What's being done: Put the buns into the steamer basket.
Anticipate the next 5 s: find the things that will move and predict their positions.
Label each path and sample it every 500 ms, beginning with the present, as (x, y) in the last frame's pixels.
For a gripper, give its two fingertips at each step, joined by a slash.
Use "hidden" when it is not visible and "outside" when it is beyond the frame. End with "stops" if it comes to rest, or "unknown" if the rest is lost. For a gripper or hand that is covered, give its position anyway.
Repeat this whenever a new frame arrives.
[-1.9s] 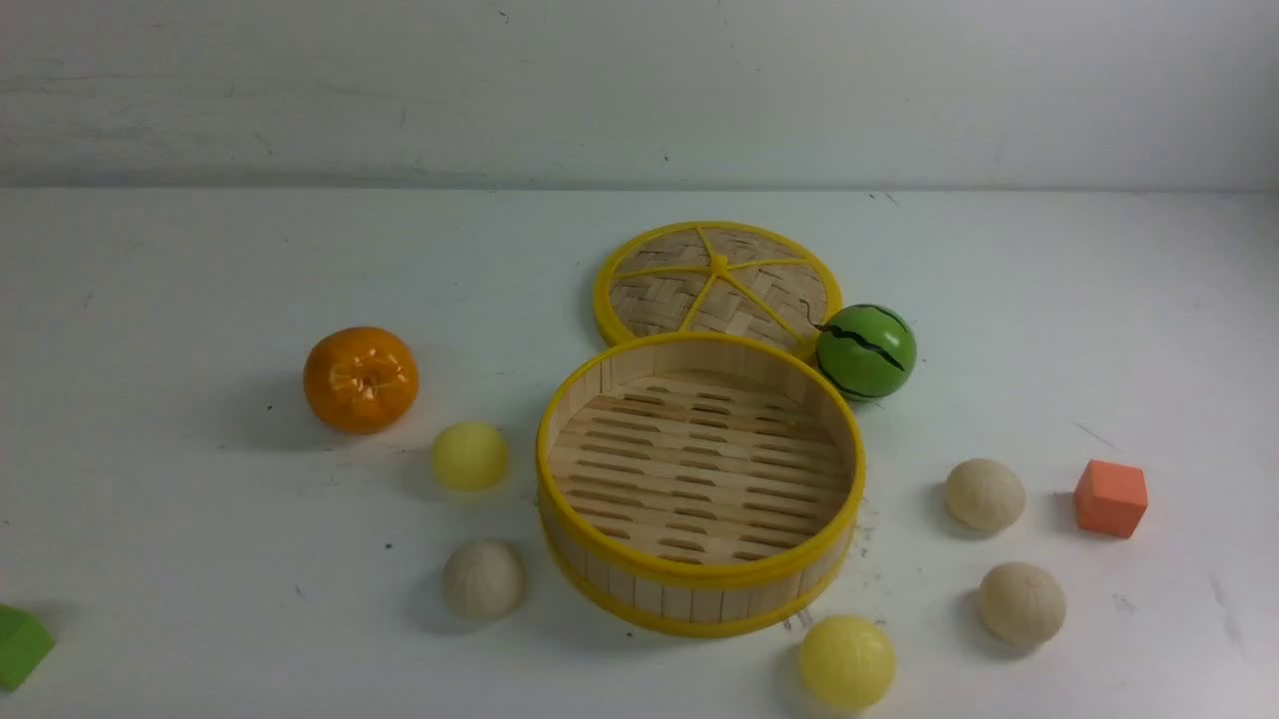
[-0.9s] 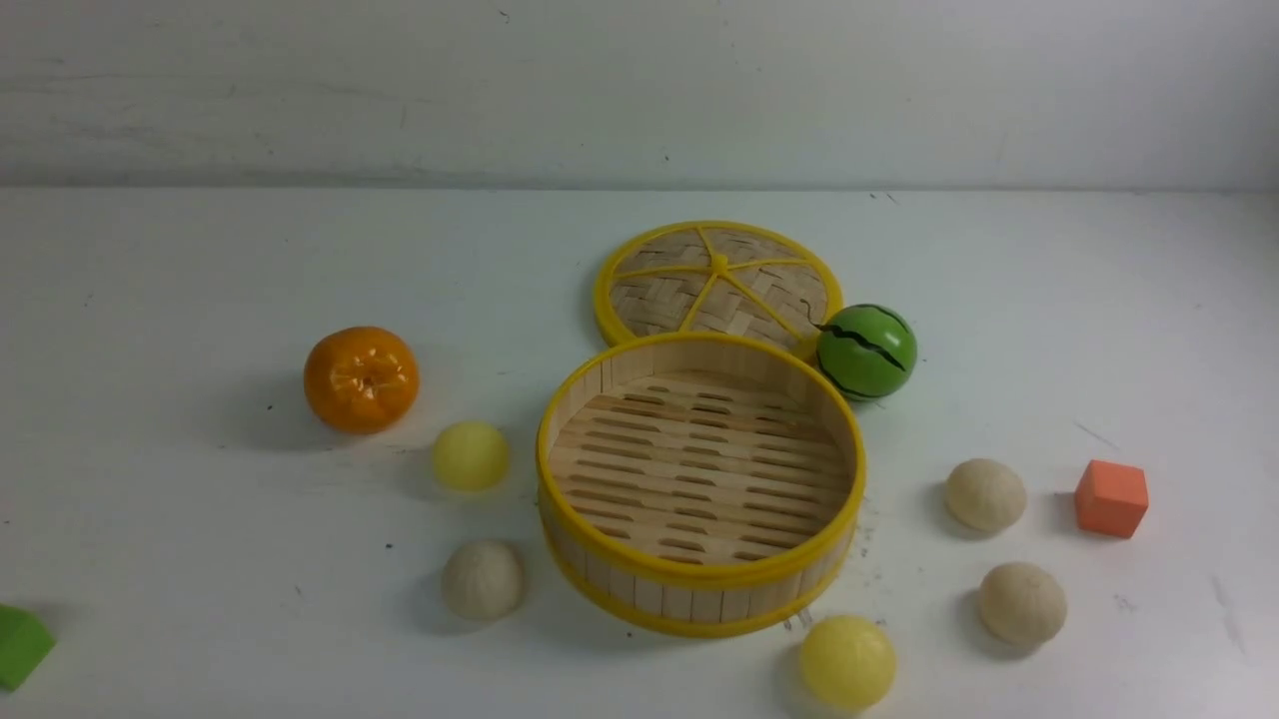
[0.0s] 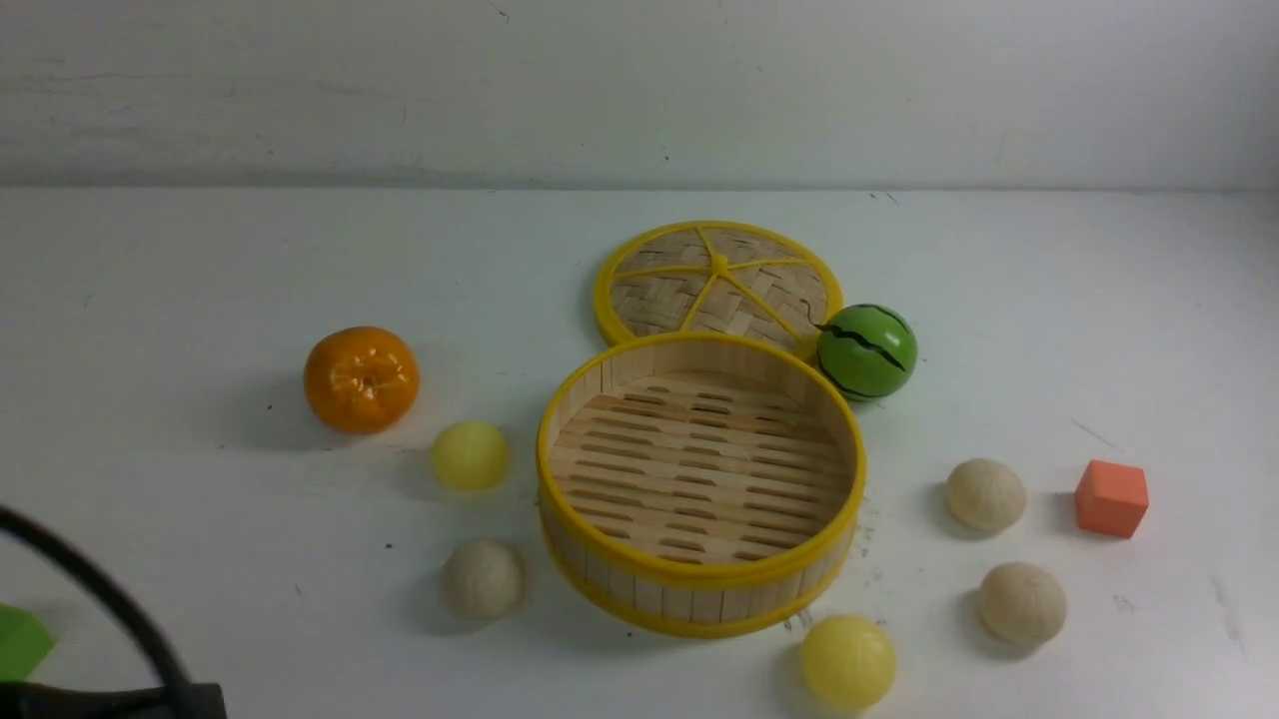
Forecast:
white bun: (484, 579) (484, 579) (484, 579) (484, 579) (485, 578) (486, 578) (486, 580) (484, 579) (484, 578) (484, 577) (511, 514)
robot's left gripper: (182, 679)/(182, 679) (395, 623)/(395, 623) (493, 573)/(497, 574) (488, 541)/(534, 553) (497, 537)/(541, 551) (514, 539)/(528, 542) (514, 546)/(514, 546) (490, 534)/(529, 545) (497, 539)/(534, 549) (514, 543)/(517, 544) (611, 410)/(611, 410)

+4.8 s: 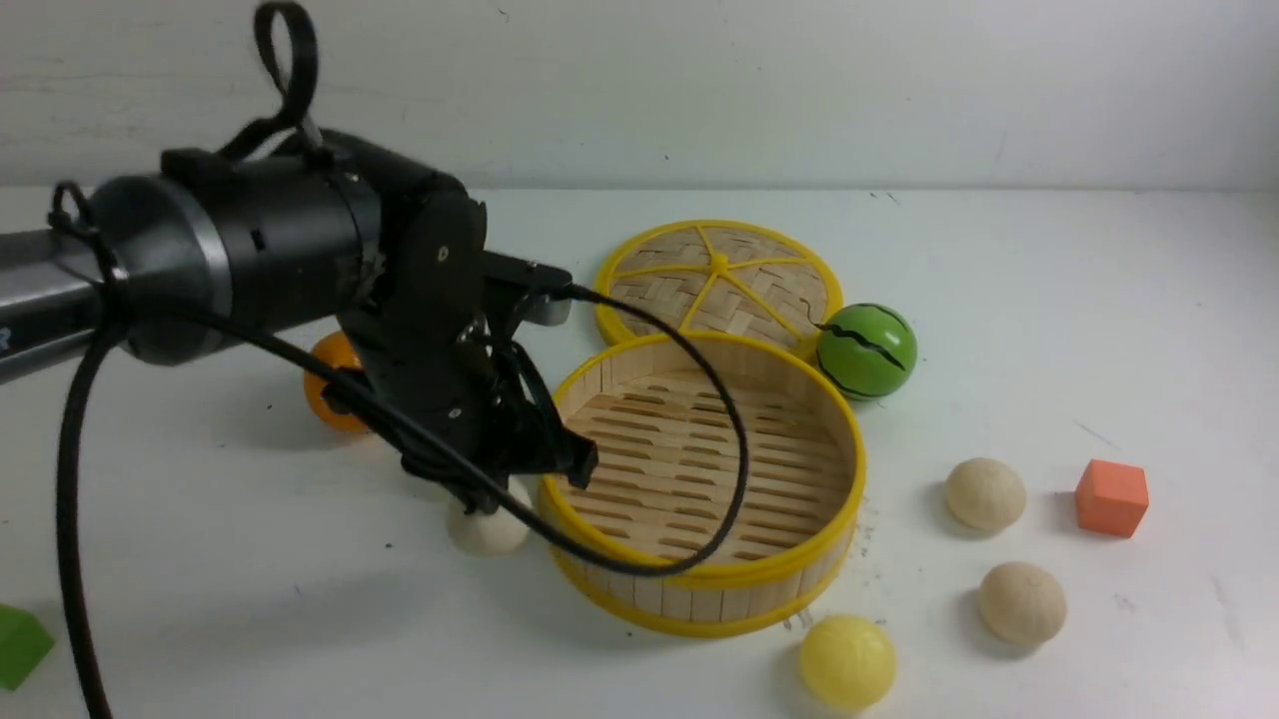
white bun: (490, 515) (544, 512) (598, 508) (642, 505) stops
yellow bun: hidden hidden hidden (470, 455) (470, 455) (469, 456) (468, 457) (456, 409) (600, 441) stops
robot's left gripper: (517, 495)/(518, 495) (663, 447)/(664, 447) (663, 456)/(706, 477) (504, 399)/(541, 408) (479, 407)/(514, 417) (482, 414)/(517, 424) (496, 425)/(496, 425) (487, 369)/(487, 369) (634, 399)/(634, 399) (606, 357)/(659, 370) (597, 247)/(597, 247)

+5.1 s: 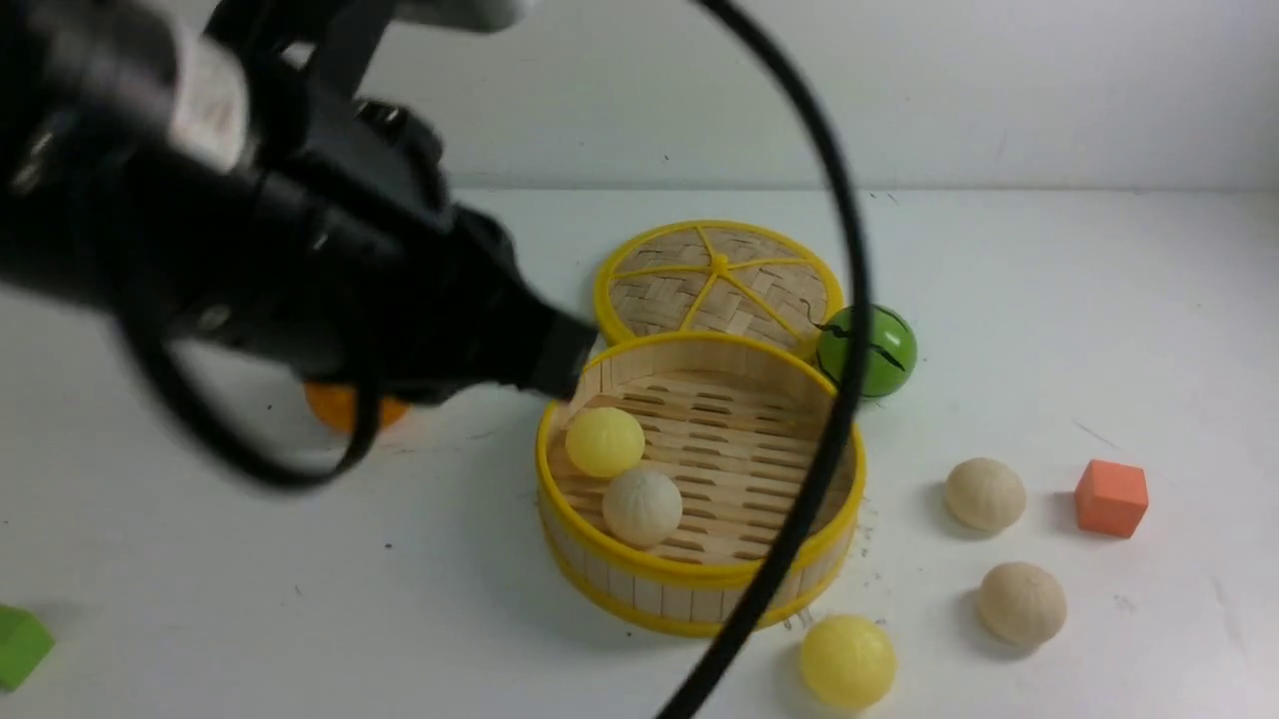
yellow bun: (847, 661) (847, 661) (847, 661) (847, 661) (847, 661) (849, 661) (852, 663) (837, 635) (743, 487) (739, 495) (735, 502)
robot's left gripper: (561, 302)/(561, 302) (270, 655)/(270, 655) outside stops
robot's right gripper: outside outside outside (1219, 623)/(1243, 622) (882, 647)/(894, 642) (829, 638)/(861, 627) (824, 640)/(856, 628) (858, 635)/(860, 634) (740, 457)/(744, 456) (702, 472)/(770, 456) (1068, 544)/(1126, 540)

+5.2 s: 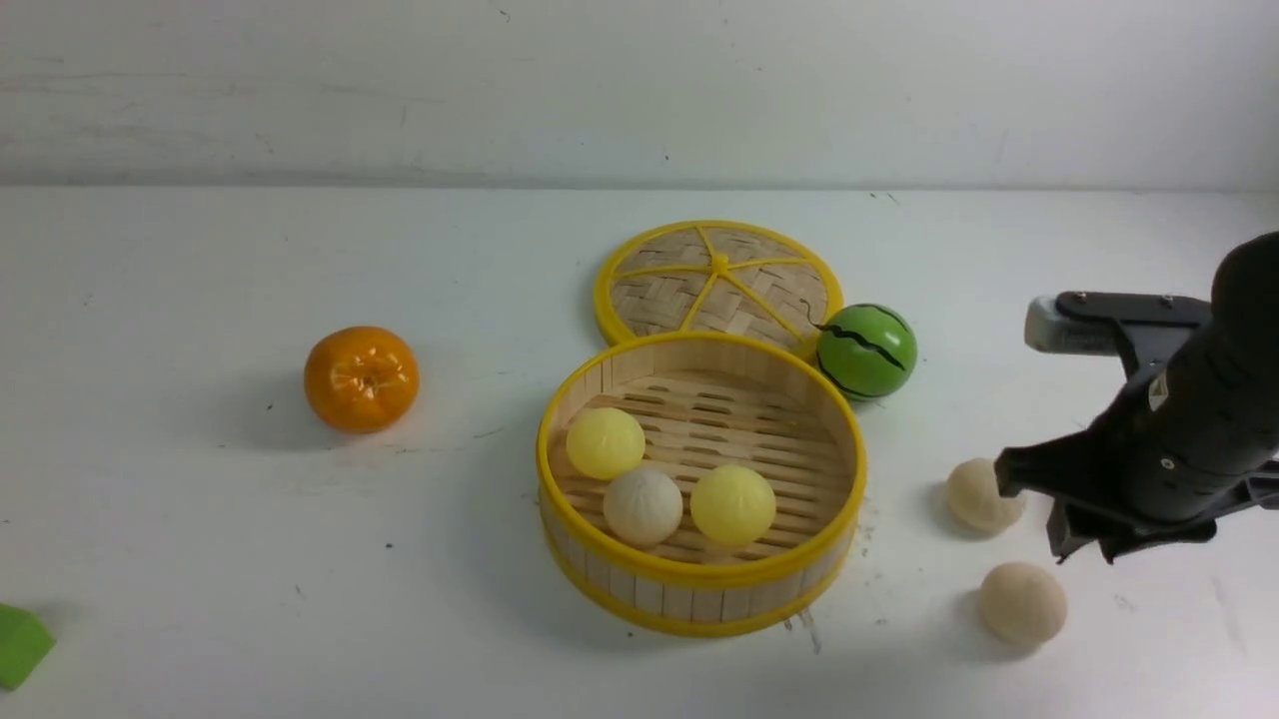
white bun: (1021, 603) (1023, 605) (1023, 605) (902, 488) (814, 449) (794, 459) stops
white bun: (985, 495) (985, 495) (985, 495) (985, 495) (985, 495) (985, 495) (985, 495) (971, 476) (946, 443) (922, 410) (738, 423)
robot's right gripper: (1049, 544)/(1097, 544) (1001, 567)/(1049, 569) (1002, 580)/(1037, 581) (989, 530)/(993, 530) (799, 417)/(803, 416) (744, 422)/(819, 420) (987, 417)/(1041, 415) (959, 459)/(1000, 460) (962, 472)/(997, 473) (973, 448)/(976, 448) (705, 364)/(709, 364)

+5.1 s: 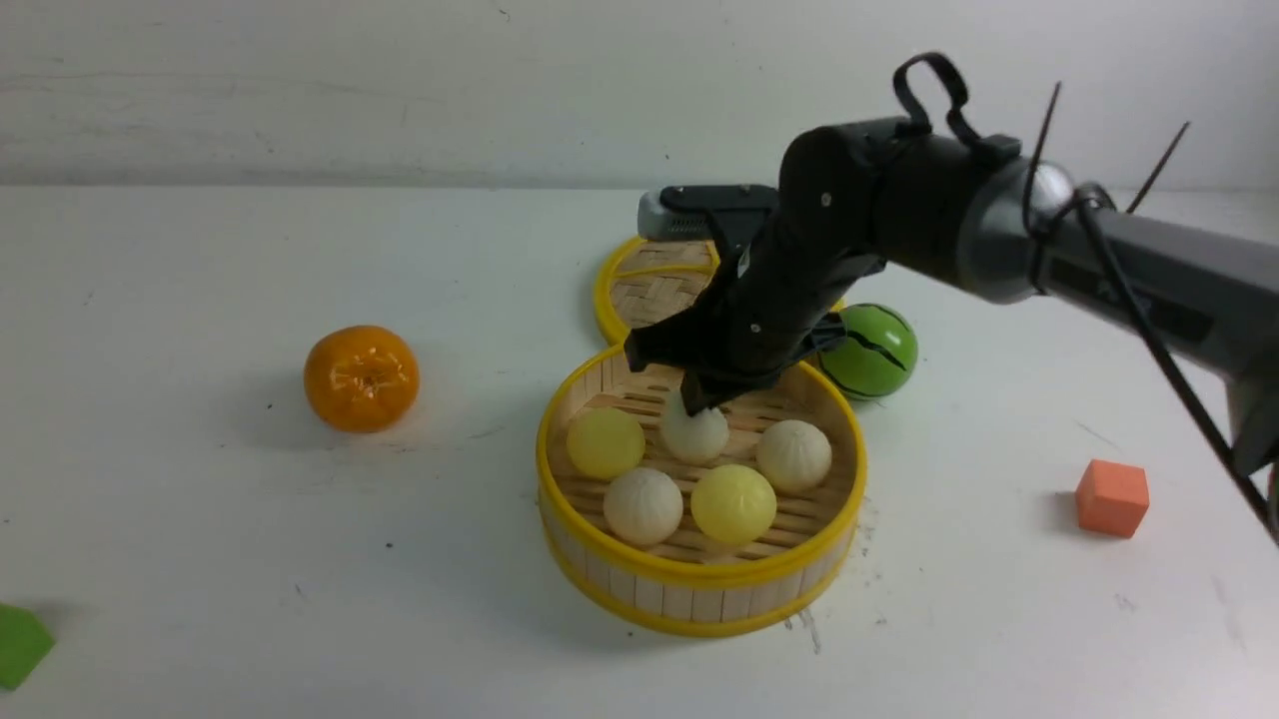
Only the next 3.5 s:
robot's right gripper: (691, 391)/(697, 391) (667, 343)/(754, 335) (975, 345)/(978, 345) (1211, 365)/(1211, 365) outside outside stops

